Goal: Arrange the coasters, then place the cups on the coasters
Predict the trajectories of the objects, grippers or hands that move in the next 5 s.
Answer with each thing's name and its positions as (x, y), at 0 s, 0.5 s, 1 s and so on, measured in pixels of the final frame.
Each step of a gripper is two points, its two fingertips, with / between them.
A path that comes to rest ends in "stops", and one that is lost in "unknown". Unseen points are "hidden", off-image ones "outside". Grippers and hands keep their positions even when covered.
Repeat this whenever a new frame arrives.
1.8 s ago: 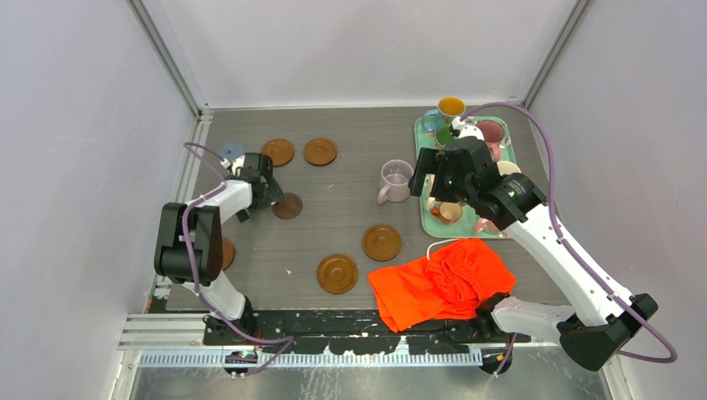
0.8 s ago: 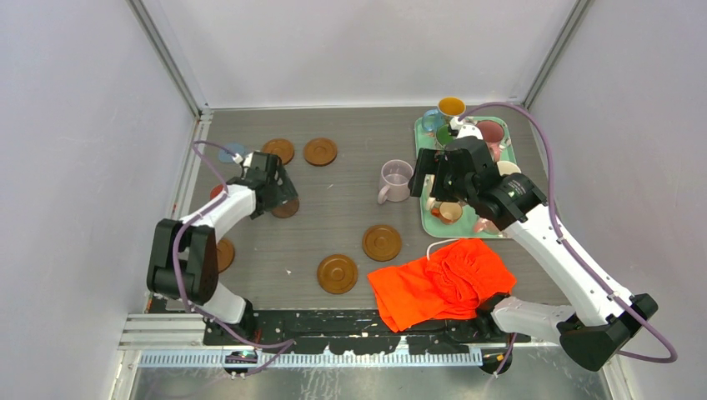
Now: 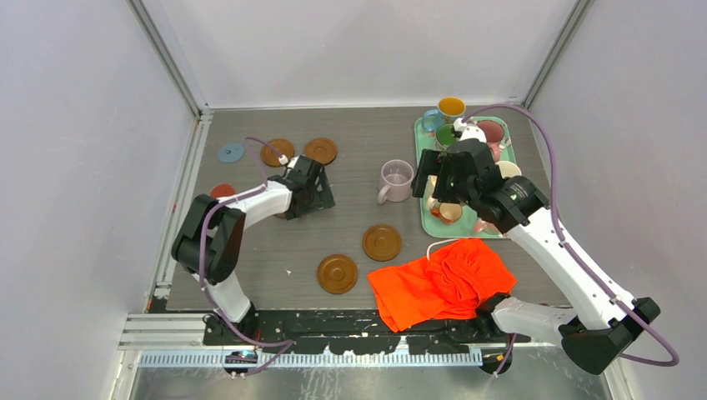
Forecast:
small dark brown coaster: (284, 204) (276, 199) (275, 197) (274, 196) stops
brown wooden coaster: (382, 242) (382, 242) (382, 242) (382, 242) (382, 242) (382, 242) (382, 242) (382, 242) (382, 242) (382, 242) (367, 231)
robot's left gripper: (301, 215)/(328, 206) (288, 207)/(314, 196) (278, 220)/(305, 209) (260, 216)/(285, 202) (267, 209)/(292, 195) (270, 210)/(295, 197) (295, 213)/(324, 206) (332, 224)/(363, 227) (353, 228)/(382, 238) (348, 228)/(377, 238) (333, 222)/(362, 228)
robot's right gripper: (415, 185)/(449, 189) (416, 185)/(450, 189) (416, 185)/(450, 189) (416, 185)/(450, 189) (417, 186)/(451, 190) (417, 187)/(452, 191) (418, 186)/(452, 192) (419, 186)/(453, 192) (431, 188)/(466, 196) stops

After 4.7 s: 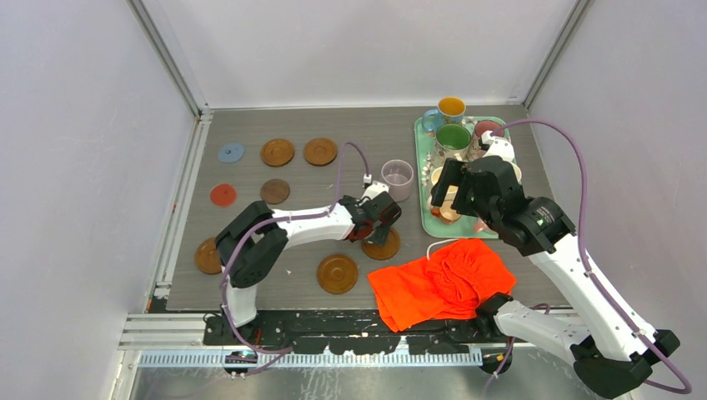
brown wooden coaster: (381, 242) (355, 221) (343, 213) (332, 205) (327, 201) (322, 192) stops
robot's left gripper: (345, 227)/(374, 236) (319, 215)/(348, 218) (296, 201)/(325, 200) (292, 193)/(321, 191) (291, 191)/(320, 190) (287, 182)/(315, 179) (286, 182)/(314, 179) (277, 198)/(306, 190) (255, 229)/(283, 216) (229, 246)/(251, 223) (219, 256)/(235, 229)
robot's right gripper: (435, 190)/(470, 198) (435, 191)/(470, 198) (434, 190)/(469, 196) (433, 189)/(469, 195) (433, 189)/(469, 195) (434, 189)/(470, 195) (435, 190)/(471, 196) (434, 191)/(470, 196) (426, 194)/(462, 199) (420, 196)/(455, 201) (411, 197)/(445, 201)

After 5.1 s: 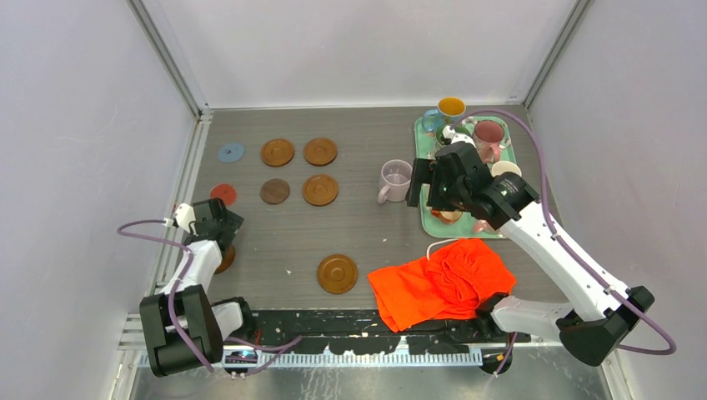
brown wooden coaster: (215, 255) (229, 250) (243, 243) stops
brown wooden coaster: (337, 273) (337, 273) (337, 273) (337, 273) (337, 273) (337, 273) (337, 273) (337, 273) (333, 269) (321, 258) (305, 244)
robot's left gripper: (220, 253)/(235, 226) (230, 246)/(246, 220) (249, 237)/(269, 215) (248, 240)/(269, 218) (262, 233)/(288, 215) (301, 248)/(331, 242) (330, 269)/(361, 272) (338, 276)/(369, 281) (339, 270)/(370, 272) (318, 255)/(348, 250) (300, 242)/(329, 233)
robot's right gripper: (409, 197)/(444, 201) (409, 196)/(444, 200) (413, 197)/(447, 201) (413, 197)/(447, 202) (415, 197)/(449, 202) (418, 196)/(453, 201) (424, 196)/(459, 202) stops

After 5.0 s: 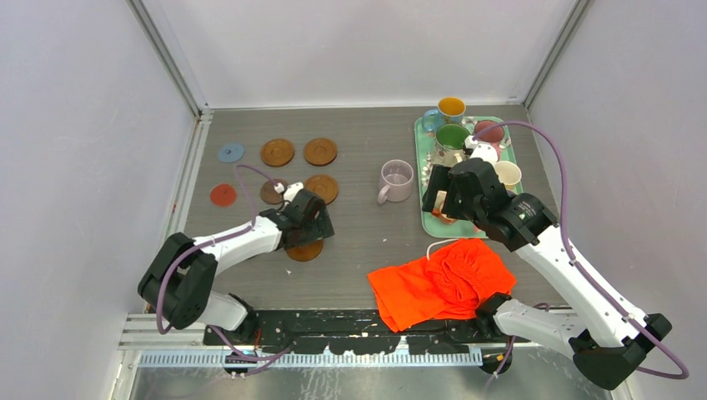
robot's left gripper: (300, 242)/(328, 233) (296, 238)/(323, 228) (292, 239)/(320, 228) (290, 239)/(318, 229) (293, 233)/(322, 225) (313, 223)/(342, 219) (343, 213)/(372, 216) (359, 204)/(387, 213) (377, 194)/(399, 207) (379, 193)/(391, 201) (382, 197)/(385, 199)
robot's right gripper: (426, 198)/(461, 204) (426, 198)/(461, 204) (427, 199)/(462, 204) (428, 199)/(464, 205) (432, 190)/(469, 197) (442, 183)/(479, 193) (441, 168)/(478, 181) (447, 158)/(482, 174) (455, 160)/(491, 174) (448, 158)/(485, 169) (446, 154)/(483, 163)

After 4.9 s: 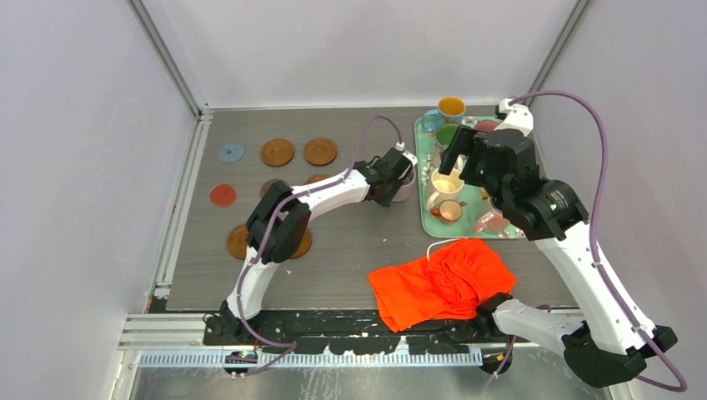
pale lilac mug: (398, 181) (394, 183) (390, 181) (377, 171) (347, 143) (327, 125) (321, 133) (319, 137) (318, 141) stops
robot's left gripper: (382, 197)/(385, 199) (379, 199)/(382, 201) (371, 203)/(374, 205) (364, 189)/(367, 191) (339, 163)/(343, 164) (319, 145)/(323, 146) (314, 152)/(318, 152) (311, 155)/(315, 156) (312, 158)/(315, 159) stops

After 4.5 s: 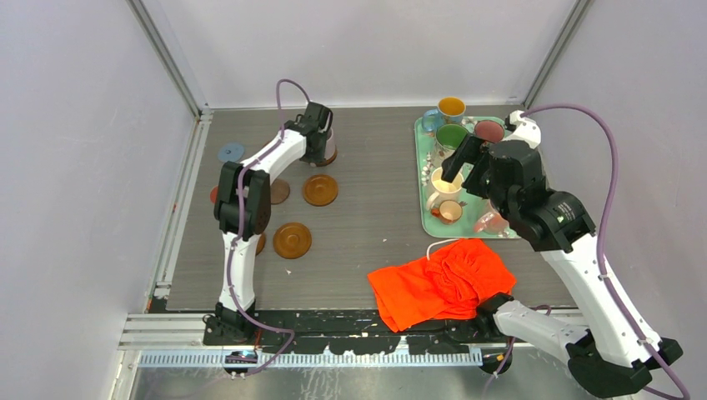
robot's left gripper: (312, 161)/(316, 161) (311, 160)/(319, 160) (303, 152)/(326, 155) (328, 148)/(357, 155) (390, 189)/(414, 206) (411, 195)/(431, 206) (425, 191)/(440, 199) (427, 195)/(438, 201) (426, 198)/(436, 204) stops
robot's right gripper: (447, 163)/(481, 176) (448, 164)/(482, 177) (450, 166)/(485, 178) (454, 167)/(489, 178) (455, 165)/(491, 177) (458, 167)/(493, 179) (461, 169)/(497, 181) stops

